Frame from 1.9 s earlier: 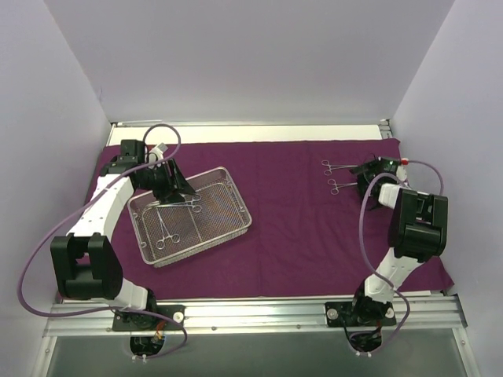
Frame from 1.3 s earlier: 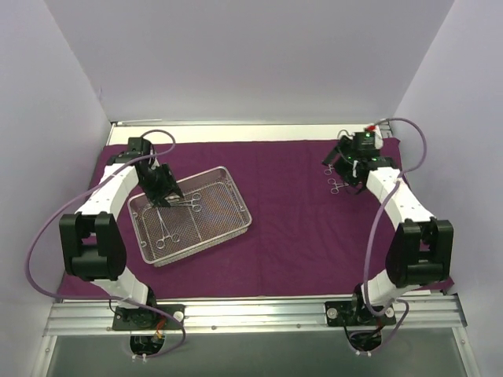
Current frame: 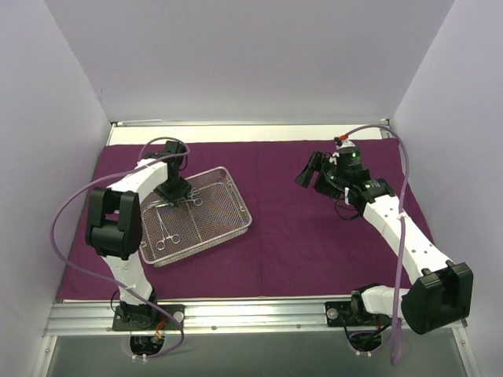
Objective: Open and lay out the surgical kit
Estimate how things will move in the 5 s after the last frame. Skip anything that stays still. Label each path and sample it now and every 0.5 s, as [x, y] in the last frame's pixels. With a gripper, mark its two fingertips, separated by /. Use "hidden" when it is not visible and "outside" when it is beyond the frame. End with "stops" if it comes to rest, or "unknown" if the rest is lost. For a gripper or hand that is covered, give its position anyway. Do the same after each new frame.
long steel ring-handled forceps: [180, 202] [179, 202] [179, 205] [187, 211] [190, 214] [191, 215] [190, 217] [190, 220] [204, 217] [227, 211] [230, 213]
left gripper: [175, 207]/[188, 199] [182, 206]/[189, 201] [183, 208]/[187, 206] [184, 210]/[188, 207] [180, 211]/[187, 207] [172, 211]/[185, 204] [176, 211]/[184, 207] [179, 211]/[184, 209] [200, 206]/[203, 204] [229, 197]/[232, 196] [231, 198]/[235, 196]
right gripper: [296, 181]/[315, 188] [296, 181]/[315, 188] [296, 181]/[315, 188] [284, 173]/[303, 180] [278, 170]/[297, 176] [278, 173]/[298, 178] [280, 170]/[300, 176] [282, 168]/[301, 174] [264, 170]/[280, 176] [233, 175]/[245, 181] [229, 179]/[238, 184]

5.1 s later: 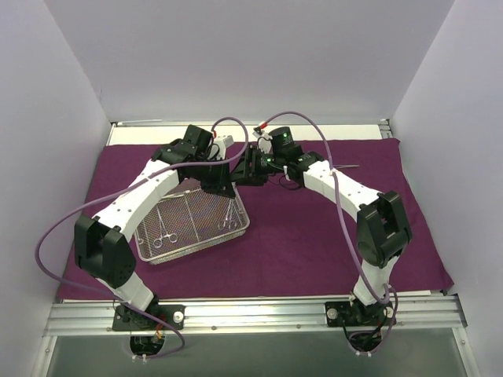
long steel ring-handled forceps: [230, 213] [232, 211] [286, 191] [331, 195] [343, 202] [346, 204] [347, 203] [349, 204] stops
left gripper: [232, 198]/[235, 196] [234, 190]/[237, 188] [203, 186]/[212, 182] [194, 188]/[204, 183] [193, 185]/[203, 180] [192, 183]/[202, 177] stops
right gripper: [229, 180]/[237, 185] [235, 179]/[237, 183] [302, 167]/[303, 171] [351, 178]/[352, 181] [364, 188]/[366, 192] [368, 194]/[370, 197] [369, 193]/[371, 196] [371, 194]/[372, 198] [372, 194]/[374, 198] [373, 194]/[375, 198] [372, 194]/[376, 203]

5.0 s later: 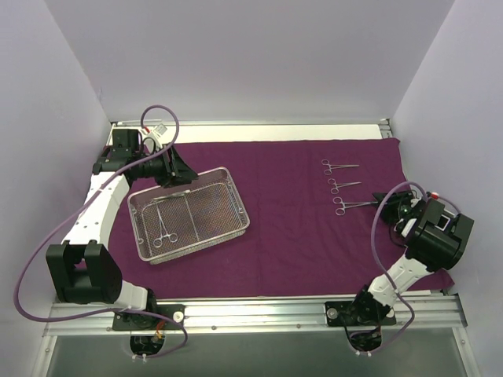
steel ring-handled clamp: [163, 231] [163, 231] [163, 231] [163, 231] [163, 231] [165, 230] [168, 227] [173, 222] [188, 218] [196, 215] [196, 216]
left gripper: [189, 183]/[198, 177] [189, 186]/[199, 180] [180, 197]/[191, 190] [159, 213]/[174, 207] [149, 222]/[166, 217] [157, 221]/[164, 219] [163, 215]/[166, 214] [170, 209]/[173, 208] [185, 204]/[188, 203] [193, 202]/[196, 200] [193, 200]/[199, 199]
right gripper: [372, 194]/[376, 203] [367, 190]/[377, 206] [365, 193]/[379, 210] [325, 175]/[341, 187] [315, 183]/[332, 192] [316, 184]/[334, 193] [301, 179]/[320, 186] [273, 176]/[292, 180] [223, 189]/[238, 190] [202, 203]/[215, 205] [200, 210]/[213, 211]

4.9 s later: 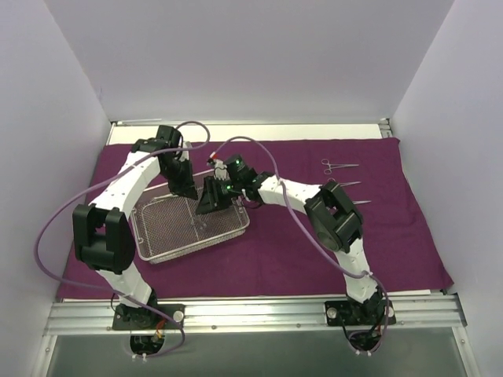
left gripper: [194, 200]/[198, 199] [190, 202]/[201, 199] [192, 208]/[208, 207] [192, 212]/[205, 212] [196, 217]/[199, 217] [196, 213]/[199, 213] [197, 210]/[200, 210] [197, 206]/[200, 206] [196, 202]/[200, 201] [193, 203]/[204, 203] [198, 205]/[216, 205]
right gripper: [196, 212]/[208, 213] [212, 203]/[227, 204] [269, 155]/[286, 160] [280, 157]/[298, 163] [285, 159]/[303, 166] [251, 178]/[267, 182] [220, 196]/[235, 197] [206, 205]/[219, 206] [198, 214]/[210, 215] [208, 206]/[221, 206] [248, 174]/[263, 177]

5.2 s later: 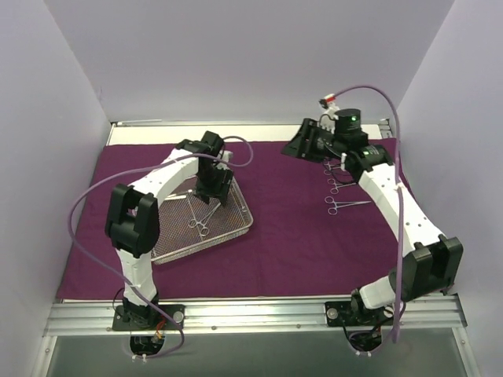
steel ring-handled clamp: [206, 218] [206, 218] [206, 218] [207, 221] [200, 221] [195, 221] [196, 219] [195, 218] [194, 216] [239, 167] [330, 189]
left gripper: [207, 204]/[224, 206] [209, 204]/[225, 206] [213, 209]/[217, 210] [210, 209]/[214, 209] [203, 208]/[206, 208] [197, 208]/[200, 207] [197, 206]/[200, 205] [197, 204]/[200, 203] [185, 199]/[197, 195] [166, 183]/[181, 177] [171, 195]/[187, 190]
right gripper: [282, 152]/[298, 158] [298, 164]/[314, 170] [302, 167]/[317, 173] [271, 179]/[285, 181] [233, 193]/[246, 194] [209, 205]/[221, 206] [199, 212]/[211, 213] [195, 216]/[204, 217] [191, 215]/[195, 217] [236, 166]/[239, 169] [329, 186]/[331, 189]

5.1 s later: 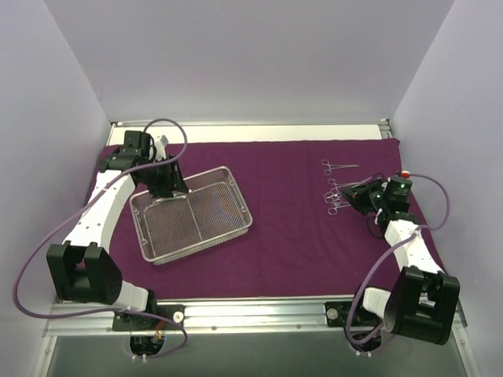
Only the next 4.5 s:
steel ring-handled clamp: [342, 192] [346, 216] [348, 221] [348, 223] stops
left gripper: [172, 197]/[188, 192] [176, 194]/[192, 189] [178, 193]/[193, 188] [178, 194]/[193, 189] [176, 198]/[191, 192] [173, 202]/[189, 196] [170, 205]/[182, 200] [171, 197]/[178, 198] stops
right gripper: [341, 190]/[343, 193] [345, 213]/[347, 217] [346, 218]/[347, 222] [344, 217]/[347, 222] [341, 205]/[350, 217] [338, 193]/[353, 211] [295, 169]/[312, 178] [283, 180]/[302, 185] [287, 183]/[305, 188] [292, 184]/[310, 189]

